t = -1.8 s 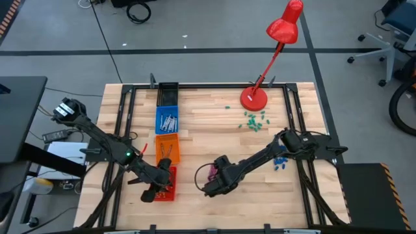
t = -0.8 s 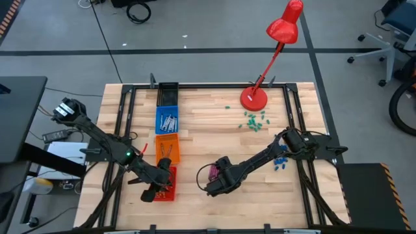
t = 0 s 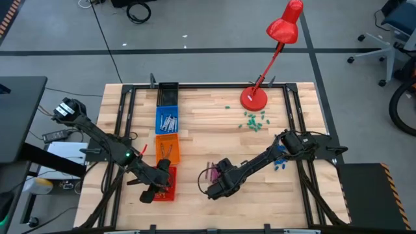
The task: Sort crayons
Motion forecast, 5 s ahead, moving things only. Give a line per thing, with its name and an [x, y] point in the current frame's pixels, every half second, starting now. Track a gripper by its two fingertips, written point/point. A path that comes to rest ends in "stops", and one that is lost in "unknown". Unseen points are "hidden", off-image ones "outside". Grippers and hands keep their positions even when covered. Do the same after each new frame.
pink crayon: hidden [209, 168] [185, 182] [181, 191] [180, 191] [180, 192] [180, 193] [184, 180] [187, 139] [175, 118] hidden
robot's left gripper: [171, 187]/[168, 193] [176, 187]/[173, 193] [180, 187]/[177, 194] [181, 188]/[178, 194] [182, 190]/[179, 196] [182, 191]/[180, 194] [181, 192]/[179, 194] [183, 177]/[182, 180] [185, 138]/[186, 141] [176, 112]/[177, 114] [165, 93]/[167, 95]
robot's right gripper: [232, 173]/[233, 172] [212, 171]/[213, 171] [187, 185]/[188, 183] [182, 193]/[183, 192] [182, 194]/[183, 193] [182, 194]/[183, 192] [181, 195]/[183, 189] [201, 180]/[204, 174] [215, 144]/[218, 139] [226, 113]/[228, 110] [218, 105]/[219, 102]

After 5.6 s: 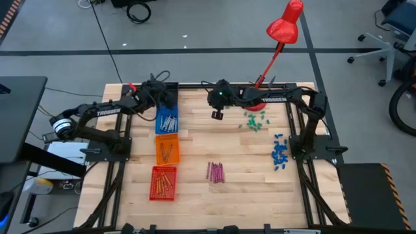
robot's left gripper: [166, 90]/[168, 91] [167, 87]/[169, 88] [166, 88]/[168, 88] [166, 88]/[168, 89] [165, 87]/[171, 90] [177, 96]/[181, 101] [186, 114]/[189, 121] [190, 129]/[192, 137] [193, 135]/[194, 143] [175, 142]/[174, 152] [167, 139]/[166, 149]
robot's right gripper: [209, 102]/[210, 99] [209, 102]/[209, 99] [208, 103]/[209, 100] [208, 103]/[209, 100] [208, 103]/[209, 100] [212, 108]/[213, 105] [210, 130]/[211, 127] [214, 154]/[216, 151] [216, 170]/[219, 167] [206, 169]/[209, 167] [212, 175]/[215, 173]

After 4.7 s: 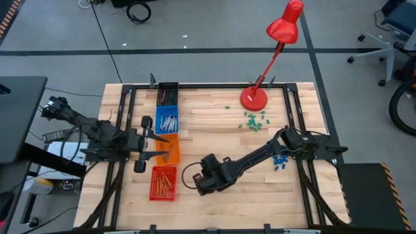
pink crayon: hidden hidden hidden hidden hidden hidden [212, 170] [202, 168] [192, 167] [187, 167] [187, 167]
robot's left gripper: [170, 141]/[169, 151] [166, 138]/[165, 148] [167, 137]/[165, 148] [167, 137]/[165, 148] [167, 137]/[166, 148] [167, 138]/[166, 148] [173, 130]/[173, 139] [178, 134]/[177, 142] [184, 149]/[182, 157] [185, 158]/[181, 166] [185, 163]/[181, 169]
robot's right gripper: [206, 169]/[209, 167] [219, 179]/[223, 177] [223, 183]/[226, 181] [223, 183]/[227, 181] [223, 183]/[227, 181] [224, 182]/[225, 182] [221, 176]/[222, 175] [211, 165]/[212, 164] [196, 167]/[197, 166] [190, 167]/[191, 166] [189, 167]/[190, 166]

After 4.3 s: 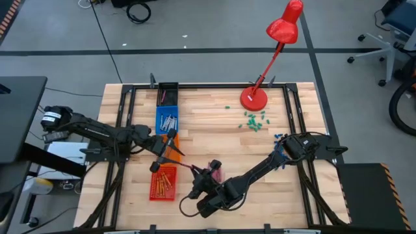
pink crayon: [187, 166] [187, 167] [187, 167] [188, 158] [189, 134] hidden hidden [168, 98] stops
robot's left gripper: [185, 156]/[181, 164] [185, 162]/[181, 170] [184, 165]/[182, 167] [184, 161]/[183, 163] [190, 135]/[189, 137] [185, 106]/[186, 107] [166, 88]/[167, 89] [166, 93]/[167, 93] [165, 93]/[169, 95] [174, 80]/[177, 85] [193, 100]/[193, 107]
robot's right gripper: [192, 167]/[192, 166] [189, 167]/[190, 166] [186, 168]/[187, 166] [184, 171]/[187, 167] [201, 165]/[207, 159] [209, 161]/[215, 156] [208, 163]/[214, 157] [205, 165]/[210, 159] [205, 166]/[210, 159] [206, 165]/[212, 159] [211, 171]/[216, 166]

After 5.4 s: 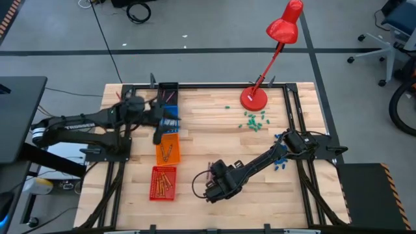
pink crayon: [211, 172] [211, 172] [211, 172] [211, 172] [211, 171] [213, 164] [207, 158] [190, 164] [177, 168] stops
robot's left gripper: [181, 119]/[180, 127] [177, 140]/[176, 147] [175, 149]/[174, 156] [174, 150]/[173, 157] [174, 150]/[173, 157] [176, 150]/[174, 158] [179, 153]/[177, 161] [186, 161]/[184, 168] [184, 168]/[180, 175] [183, 170]/[179, 176] [182, 170]/[181, 172]
robot's right gripper: [220, 175]/[226, 171] [220, 173]/[225, 169] [221, 174]/[227, 170] [224, 177]/[226, 175] [224, 173]/[224, 173] [219, 165]/[220, 164] [208, 160]/[209, 159] [185, 167]/[186, 167] [175, 169]/[175, 168] stops

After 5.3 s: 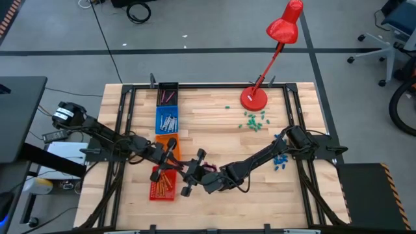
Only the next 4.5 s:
pink crayon: [178, 165] [179, 148] [173, 118] [167, 100] [166, 95] hidden hidden hidden hidden [166, 100]
robot's left gripper: [184, 167]/[183, 169] [185, 150]/[185, 152] [179, 120]/[180, 121] [170, 100]/[171, 101] [168, 98]/[170, 99] [165, 100]/[167, 101] [163, 99]/[167, 101] [166, 93]/[170, 96] [181, 108]/[183, 113] [191, 136]/[190, 143]
robot's right gripper: [174, 167]/[176, 162] [185, 164]/[191, 156] [192, 164]/[196, 157] [189, 167]/[193, 160] [187, 173]/[190, 166] [187, 175]/[189, 167] [187, 175]/[189, 167] [197, 167]/[201, 162] [213, 170]/[218, 165] [219, 173]/[224, 169]

